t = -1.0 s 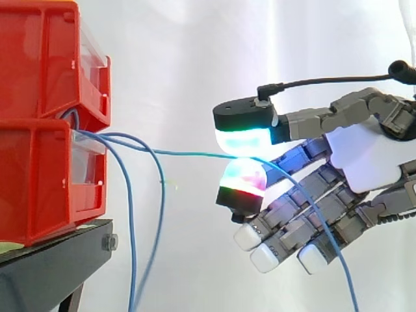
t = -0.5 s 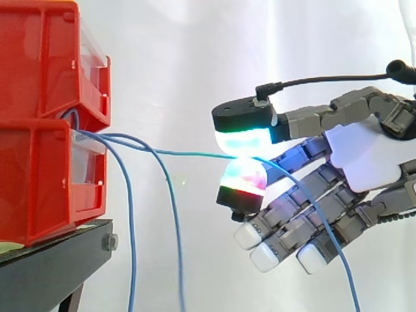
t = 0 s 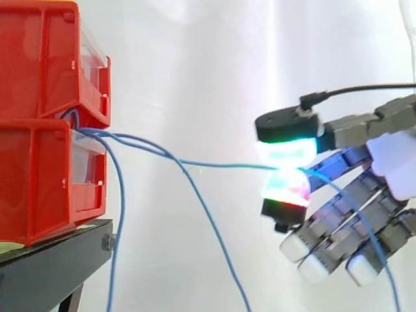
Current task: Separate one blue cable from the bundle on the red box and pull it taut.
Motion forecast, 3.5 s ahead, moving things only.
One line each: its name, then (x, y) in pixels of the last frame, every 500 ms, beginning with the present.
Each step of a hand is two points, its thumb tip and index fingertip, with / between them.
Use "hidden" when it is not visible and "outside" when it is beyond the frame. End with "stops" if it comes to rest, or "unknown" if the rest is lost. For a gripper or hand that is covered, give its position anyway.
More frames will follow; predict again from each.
blue cable: (231, 166) (228, 154) (224, 142) (222, 137) stops
five-fingered robot hand: (286, 162)/(289, 175) (305, 141)/(305, 155) (324, 121)/(322, 134) (332, 112)/(328, 126) stops

